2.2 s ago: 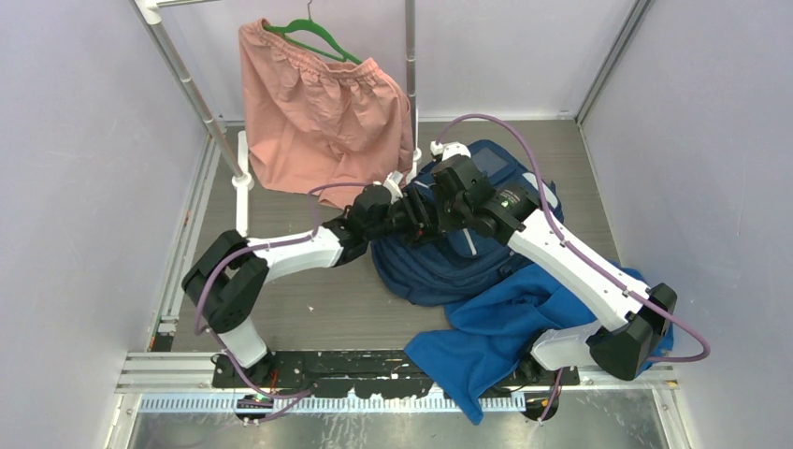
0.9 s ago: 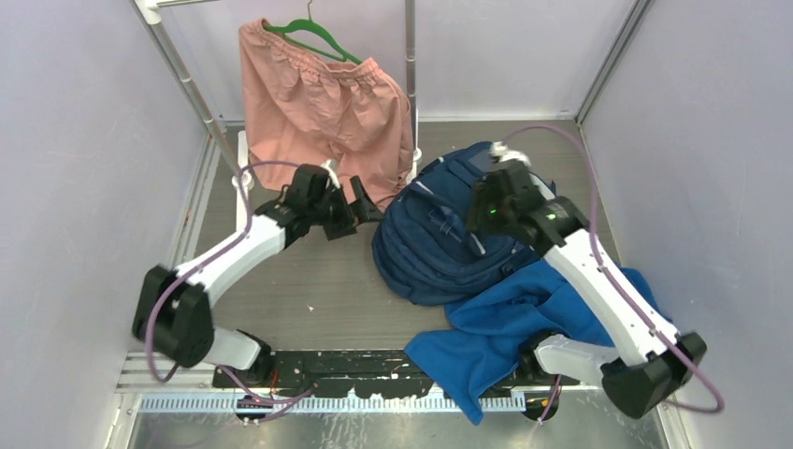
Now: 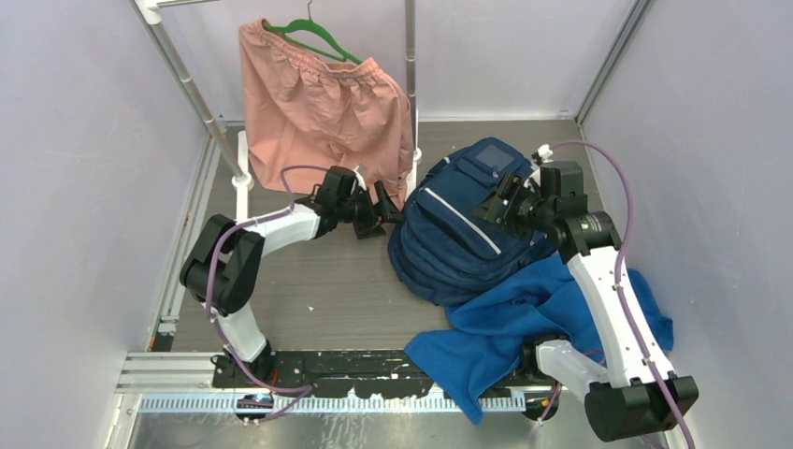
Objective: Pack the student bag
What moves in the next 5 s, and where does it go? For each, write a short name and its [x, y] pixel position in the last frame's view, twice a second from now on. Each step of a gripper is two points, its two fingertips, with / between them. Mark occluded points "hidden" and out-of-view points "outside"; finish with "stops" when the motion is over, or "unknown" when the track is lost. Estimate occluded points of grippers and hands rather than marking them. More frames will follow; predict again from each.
robot's left gripper: [387, 233]/[407, 221] [396, 235]/[417, 225] [410, 260]/[435, 259] [392, 207]/[412, 208] [405, 199]/[421, 206] [413, 185]/[427, 192] [415, 188]/[434, 189] [420, 194]/[434, 193] [422, 195]/[433, 193] [416, 194]/[426, 192] [416, 194]/[427, 191]
robot's right gripper: [474, 213]/[493, 223] [516, 237]/[526, 245] [522, 199]/[541, 213] [462, 212]/[472, 215] [454, 228]/[461, 229] [464, 233]/[471, 234] stops

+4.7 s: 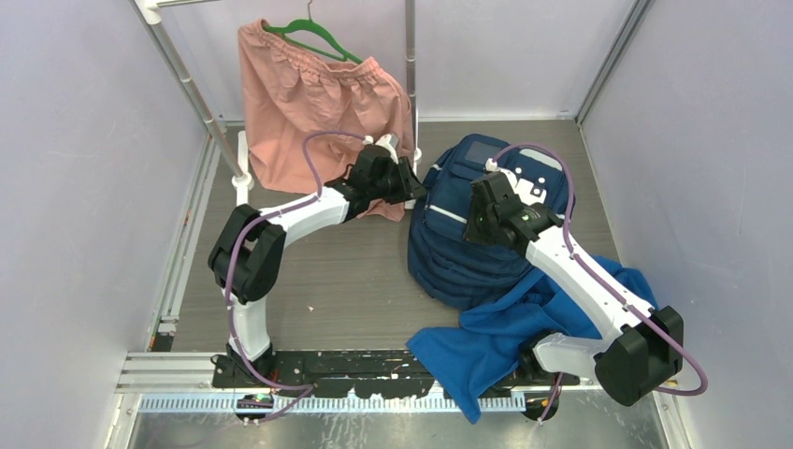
robot's left gripper: [417, 194]/[427, 192] [413, 184]/[425, 181] [422, 188]/[434, 186] [424, 195]/[433, 193] [427, 197]/[429, 197] [422, 204]/[422, 204] [413, 227]/[414, 227] [403, 240]/[407, 239] [411, 203]/[426, 200] [414, 202]/[426, 199] [422, 205]/[431, 203]

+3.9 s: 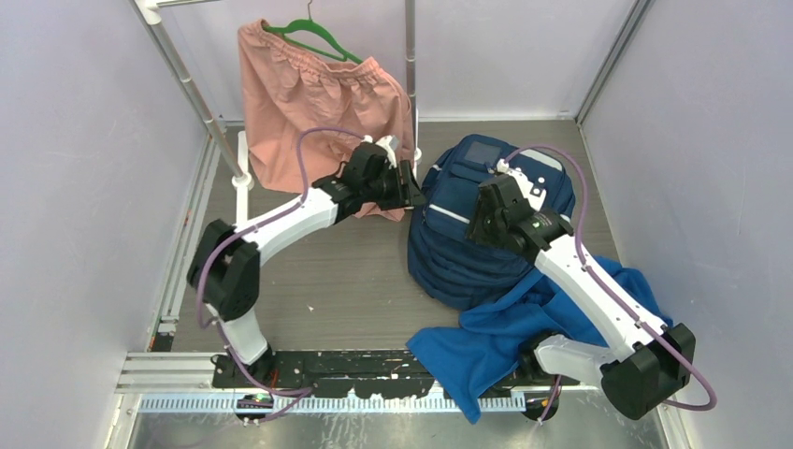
robot's left gripper: [410, 203]/[426, 200] [414, 203]/[426, 199] [421, 204]/[431, 202] [421, 205]/[427, 204] [422, 207]/[425, 207] [422, 207]/[423, 207] [411, 216]/[412, 216] [409, 229]/[410, 229] [403, 220]/[414, 221] [408, 213]/[414, 230] [411, 214]/[413, 237]
robot's right gripper: [469, 232]/[483, 236] [471, 233]/[487, 237] [471, 233]/[487, 237] [471, 234]/[486, 238] [471, 234]/[486, 238] [470, 234]/[486, 238] [468, 233]/[483, 237] [429, 250]/[447, 248] [454, 236]/[473, 242] [446, 229]/[461, 245] [452, 227]/[463, 245]

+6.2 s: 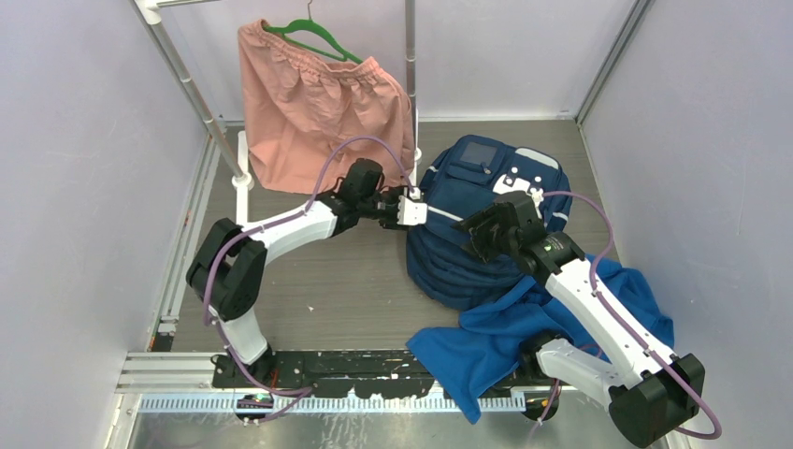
navy blue backpack: [486, 220] [486, 220] [485, 220] [483, 220] [481, 223] [477, 221] [470, 217] [470, 217] [470, 215] [467, 212] [465, 211]
robot's left gripper: [418, 203]/[416, 221] [418, 210]/[417, 217] [414, 218]/[414, 219] [424, 253]/[425, 254] [449, 269]/[449, 271] [507, 294]/[511, 305] [470, 247]/[491, 266] [432, 243]/[459, 236] [440, 233]/[441, 233] [424, 220]/[425, 219] [420, 216]/[421, 216]
robot's right gripper: [454, 226]/[463, 244] [452, 225]/[461, 243] [453, 224]/[463, 241] [497, 186]/[516, 199] [543, 234]/[561, 248] [506, 249]/[515, 257] [523, 232]/[536, 241] [512, 235]/[528, 241] [494, 241]/[511, 244] [462, 257]/[478, 254] [455, 254]/[467, 252]

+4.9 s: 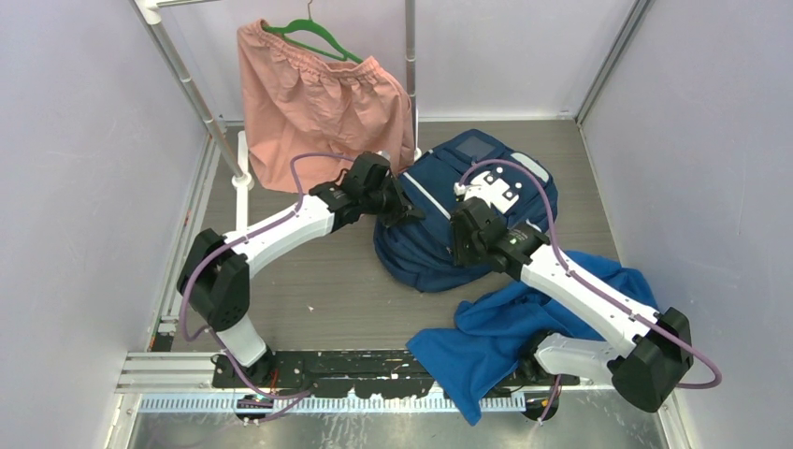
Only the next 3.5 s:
robot's left gripper: [420, 216]/[421, 215] [423, 217]/[424, 217] [424, 218]/[425, 217] [425, 218]/[426, 218] [425, 218]/[426, 218] [414, 214]/[415, 213] [415, 213]/[416, 212] [408, 193]/[432, 194]
robot's right gripper: [457, 254]/[469, 252] [450, 248]/[463, 246] [446, 253]/[459, 256] [452, 255]/[456, 256] [452, 257]/[454, 257] [470, 252]/[472, 253] [481, 239]/[482, 240] [524, 198]/[565, 217]

